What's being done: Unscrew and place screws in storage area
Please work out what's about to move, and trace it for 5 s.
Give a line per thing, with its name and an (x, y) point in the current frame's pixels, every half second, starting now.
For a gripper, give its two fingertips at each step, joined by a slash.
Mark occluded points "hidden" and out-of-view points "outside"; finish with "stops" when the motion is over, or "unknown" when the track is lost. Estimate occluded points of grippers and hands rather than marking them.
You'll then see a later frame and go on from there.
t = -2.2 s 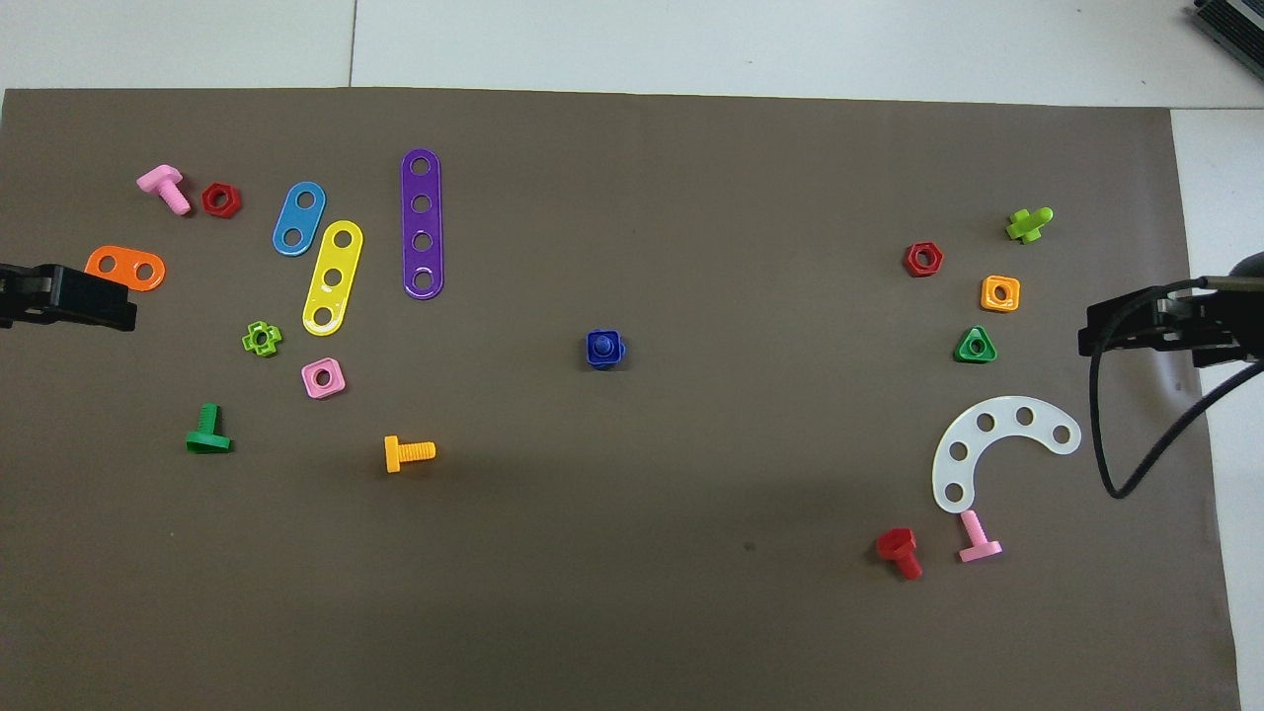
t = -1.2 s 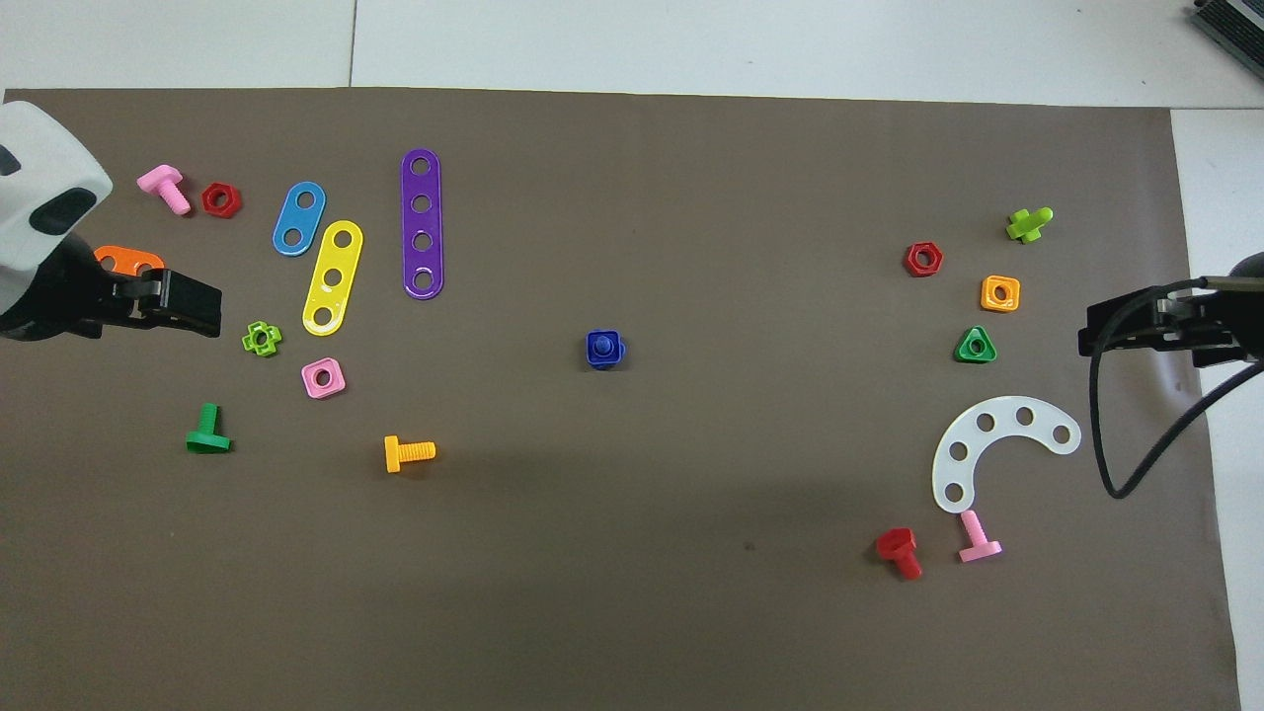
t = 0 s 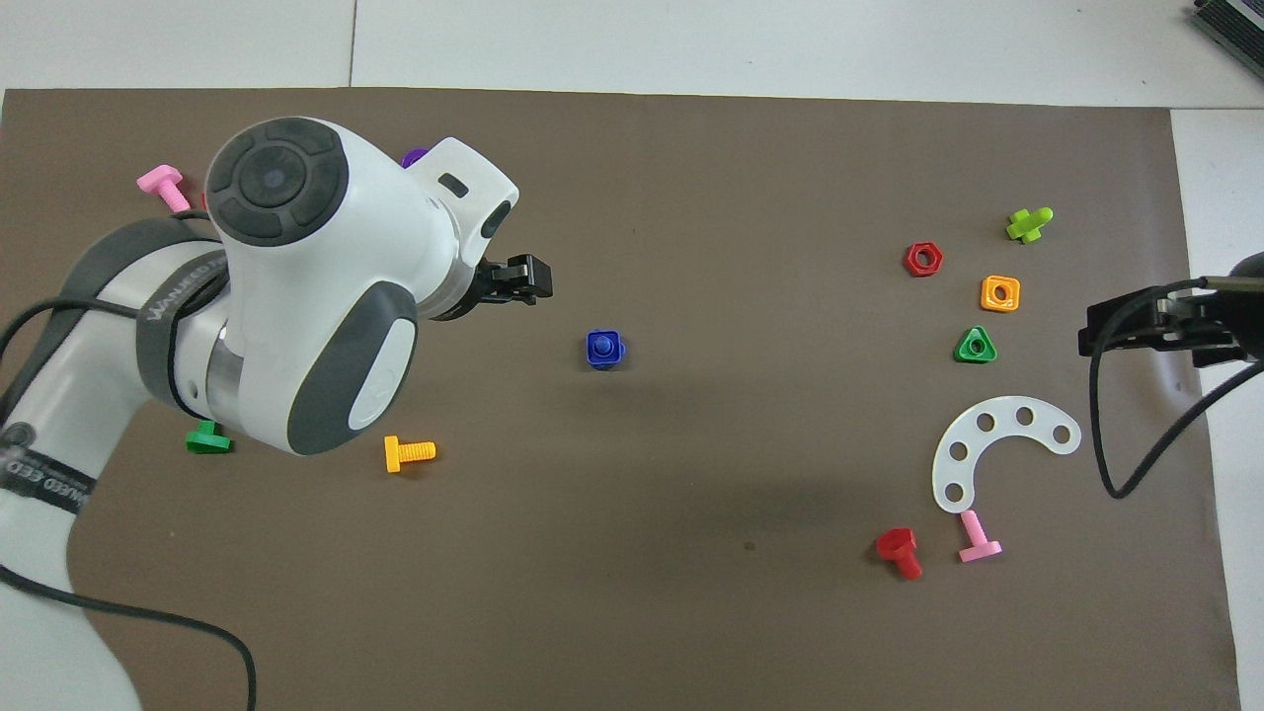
robot's left gripper: (525, 289)/(441, 300) (607, 311)/(534, 317) (625, 321)/(559, 324) (629, 336)/(569, 336) (628, 337)/(572, 335) (626, 345)/(575, 342) (625, 349)/(582, 346) (622, 350)/(585, 347) stops

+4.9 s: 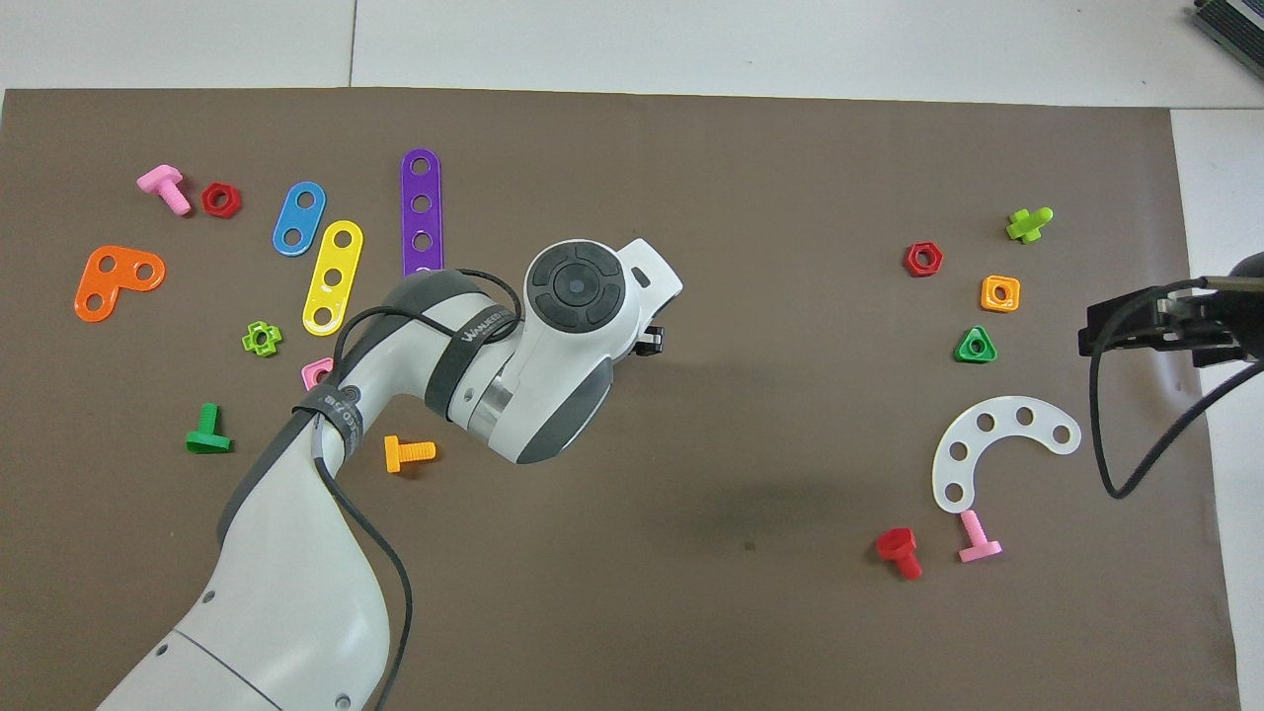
blue square nut: hidden hidden (519, 311) (438, 324) (397, 355) stops
robot's left gripper: (621, 341)/(585, 339) (604, 325)/(567, 324) (527, 307)/(491, 302) (434, 335)/(400, 325) (408, 356)/(371, 343) (364, 309)/(292, 293) (191, 290)/(104, 276) (129, 308)/(31, 299) (96, 339)/outside (111, 343)/(2, 343) (154, 342)/(48, 342)
robot's right gripper: (1191, 352)/(1083, 342) (1191, 352)/(1083, 342) (1191, 352)/(1083, 342) (1182, 333)/(1074, 325) (933, 293)/(837, 284) (718, 310)/(640, 299) (637, 325)/(565, 323) (628, 320)/(572, 325) (622, 338)/(591, 341) stops

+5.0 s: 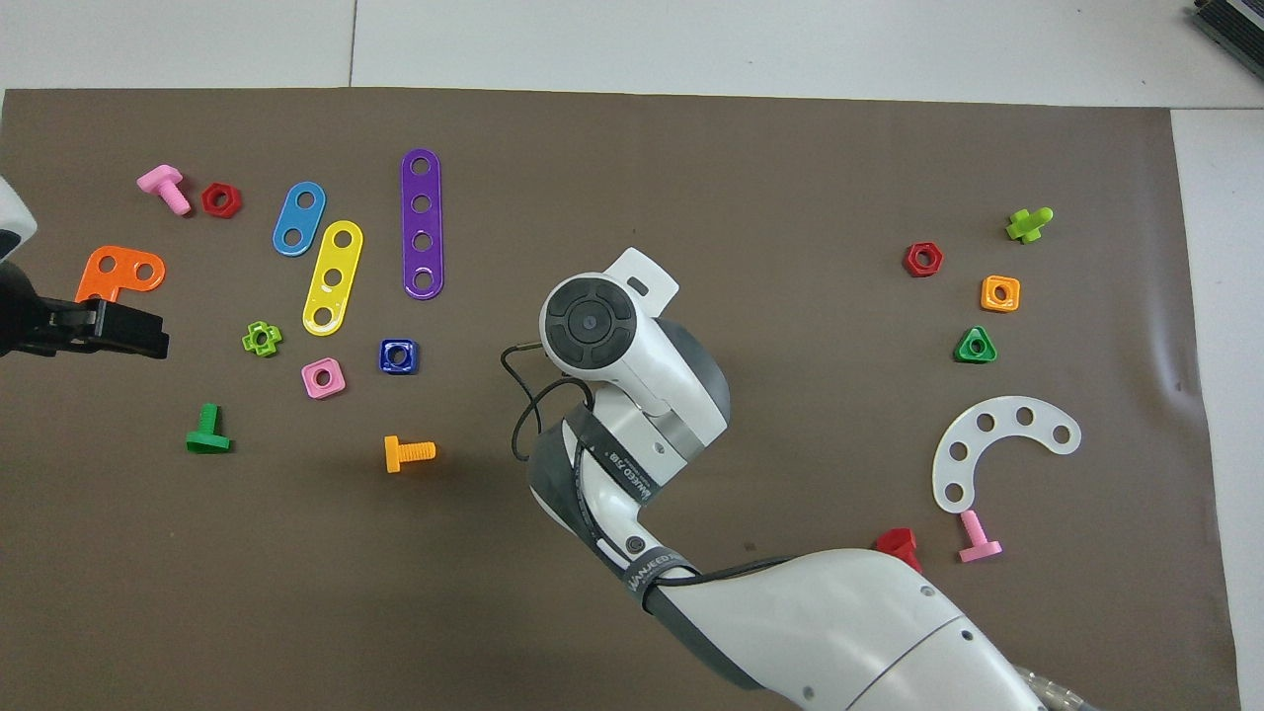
blue triangular-head screw: hidden hidden (877, 253) (913, 301) (918, 338) stops
robot's left gripper: (154, 343)/(49, 342) (143, 345)/(36, 345) (149, 352)/(43, 351) (169, 365)/(66, 364) (160, 368)/(57, 369) stops
robot's right gripper: (615, 340)/(601, 341) (658, 295)/(643, 295) (892, 243)/(875, 242) (926, 311)/(912, 311) (940, 329)/(912, 328) (1031, 281)/(951, 273) (1178, 292)/(1075, 279) (1230, 333)/(1121, 317) (1222, 339)/(1114, 324) (1216, 357)/(1108, 342) (1226, 359)/(1118, 342)

